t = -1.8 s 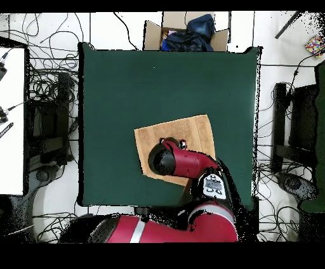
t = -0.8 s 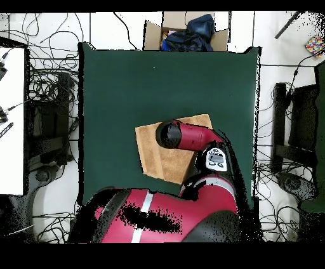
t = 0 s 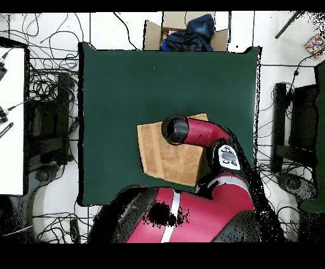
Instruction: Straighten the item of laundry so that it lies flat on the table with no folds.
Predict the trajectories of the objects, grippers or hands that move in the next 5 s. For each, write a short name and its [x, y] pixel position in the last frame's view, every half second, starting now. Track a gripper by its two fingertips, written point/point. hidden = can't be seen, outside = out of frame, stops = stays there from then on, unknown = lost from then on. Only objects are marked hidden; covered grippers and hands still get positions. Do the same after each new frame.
tan towel: [178, 149] [178, 149] [178, 149] [182, 140] [193, 114] [197, 106] stops
gripper: [178, 127]/[178, 127] [178, 126]/[178, 126] [178, 126]/[178, 126] [181, 123]/[181, 123] [198, 94]/[198, 94] [210, 93]/[210, 93] [209, 101]/[209, 101] [202, 102]/[211, 102] [190, 106]/[200, 106] [185, 118]/[194, 118] [176, 125]/[184, 124]

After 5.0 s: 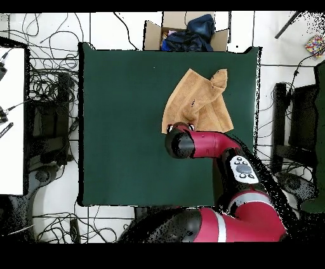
tan towel: [197, 105] [196, 106] [196, 106] [191, 111] [177, 129] [164, 146] stops
gripper: [176, 125]/[184, 124] [170, 129]/[177, 128] [174, 128]/[174, 128] [169, 133]/[169, 133] [151, 153]/[151, 153] [143, 171]/[143, 171] [135, 174]/[143, 172] [132, 174]/[141, 172] [130, 156]/[138, 154] [137, 145]/[146, 144] [147, 140]/[155, 139]

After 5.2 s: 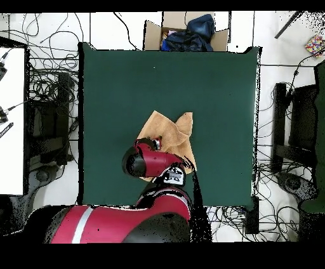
tan towel: [163, 147] [163, 147] [163, 147] [163, 147] [160, 146] [154, 145] [144, 144] stops
gripper: [149, 138]/[157, 137] [149, 137]/[157, 136] [150, 137]/[150, 137] [149, 136]/[149, 136] [143, 136]/[143, 136] [125, 136]/[125, 136] [116, 137]/[116, 137] [108, 135]/[117, 134] [109, 126]/[119, 125] [129, 128]/[139, 128] [151, 141]/[160, 140]

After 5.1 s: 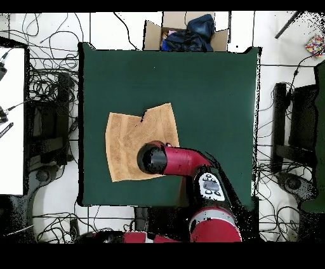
gripper: [156, 148]/[165, 148] [157, 157]/[166, 156] [160, 162]/[167, 161] [164, 161]/[164, 161] [164, 161]/[164, 161] [175, 161]/[175, 161] [188, 160]/[188, 160] [199, 160]/[199, 160] [192, 159]/[192, 159] [178, 155]/[178, 155] [167, 155]/[167, 155]

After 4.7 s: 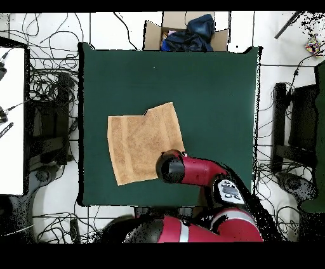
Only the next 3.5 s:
tan towel: [147, 145] [147, 145] [148, 145] [156, 144] [167, 147] [172, 148] stops
gripper: [175, 154]/[175, 154] [168, 154]/[168, 154] [169, 154]/[169, 154] [183, 152]/[183, 152] [200, 157]/[200, 157] [210, 162]/[210, 162] [204, 168]/[204, 168] [192, 157]/[192, 157]

